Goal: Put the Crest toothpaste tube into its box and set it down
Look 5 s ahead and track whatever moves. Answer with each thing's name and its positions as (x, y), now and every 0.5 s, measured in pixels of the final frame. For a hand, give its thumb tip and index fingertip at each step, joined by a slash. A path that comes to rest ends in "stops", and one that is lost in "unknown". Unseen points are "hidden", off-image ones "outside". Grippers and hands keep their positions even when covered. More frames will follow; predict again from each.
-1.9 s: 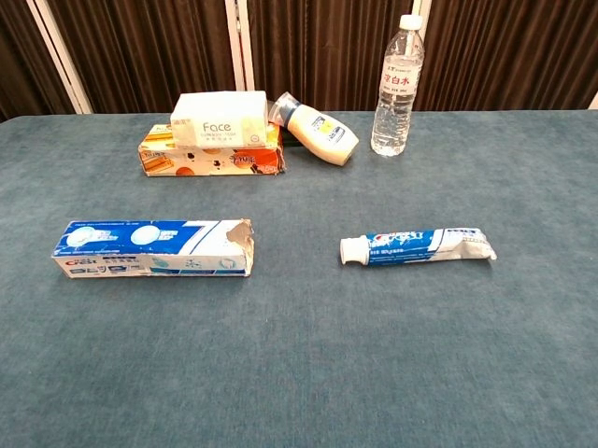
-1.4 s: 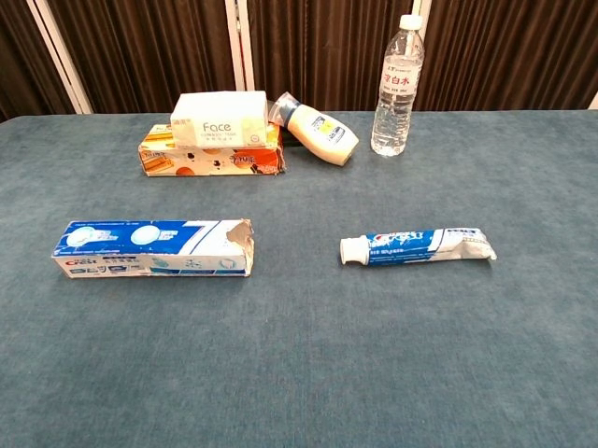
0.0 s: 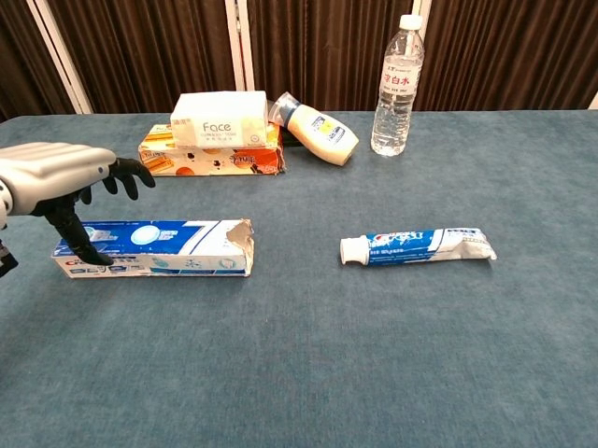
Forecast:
blue and white Crest toothpaste box: (155, 248) (155, 248) (157, 248) (137, 215) (73, 135) (45, 63) (40, 62) (37, 61) (36, 58) (36, 58) (38, 62)
left robot hand: (111, 262)/(152, 185) (136, 279)/(174, 210) (156, 268)/(175, 217) (137, 237)/(154, 181) (64, 163)/(78, 94) (20, 98)/(21, 9) (17, 98)/(15, 11) (15, 96)/(12, 10) (15, 93)/(11, 8) (16, 94)/(11, 7) (18, 98)/(12, 12)
right robot hand: outside outside outside outside outside (559, 207)/(515, 146) (482, 228)/(448, 182) (457, 245)/(428, 203) (455, 252)/(425, 202) (456, 251)/(432, 217) (453, 248)/(440, 225)

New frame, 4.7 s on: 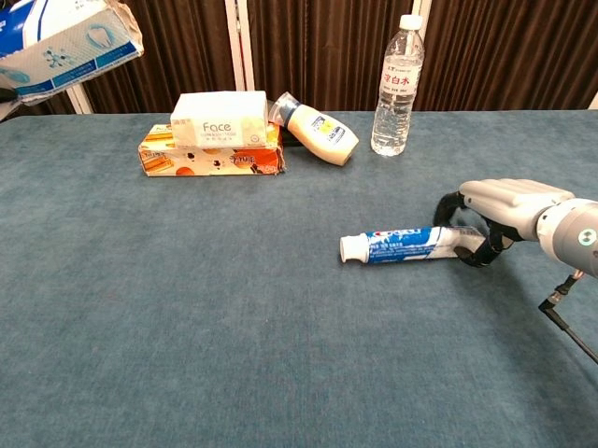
blue and white Crest toothpaste box: (36, 59) (39, 64) (56, 64) (107, 71) (163, 74) (193, 64) (215, 54) (259, 54) (293, 56) (308, 53) (338, 44)
Crest toothpaste tube: (417, 245) (410, 237) (448, 170) (516, 59) (533, 0) hidden hidden hidden hidden hidden hidden
left robot hand: (16, 94)/(11, 7) (20, 100)/(13, 15) (41, 100)/(33, 19) (103, 98)/(98, 24) (158, 104)/(160, 32) (188, 90)/(191, 17) (211, 82)/(210, 3) (250, 83)/(252, 0) (283, 83)/(285, 0) (299, 81)/(300, 0) (325, 73)/(328, 0)
right robot hand: (456, 250)/(436, 226) (450, 247)/(443, 224) (487, 165)/(477, 140) (570, 63)/(559, 35) outside outside outside outside outside outside outside

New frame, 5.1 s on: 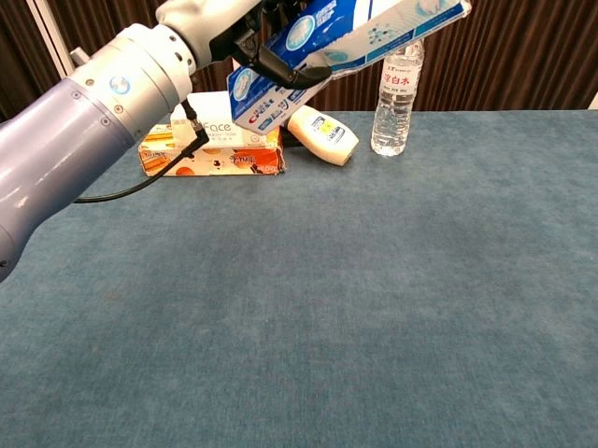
blue and white Crest toothpaste box: (344, 42) (393, 31) (416, 35) (440, 23) (451, 22) (451, 25) (452, 16) (446, 4) (397, 0) (337, 0) (229, 0)
left robot hand: (330, 72)/(334, 0) (376, 64)/(380, 0) (398, 68)/(402, 0) (422, 53)/(425, 0) (432, 52)/(434, 0) (432, 55)/(434, 0) (441, 46)/(437, 0) (448, 18)/(433, 0) (414, 0)/(390, 0) (374, 0)/(355, 0) outside

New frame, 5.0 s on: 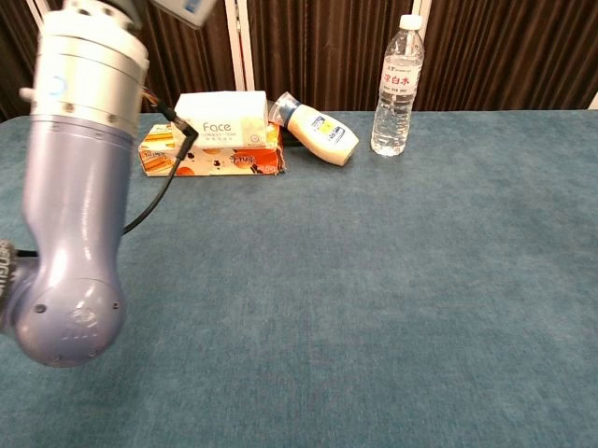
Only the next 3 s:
blue and white Crest toothpaste box: (229, 0) hidden (163, 0) (167, 93) (181, 191) (212, 246) (212, 245)
left robot hand: outside outside outside (185, 132)/(192, 78) (200, 192)/(210, 149) (195, 231)/(219, 153) (64, 156)/(73, 21)

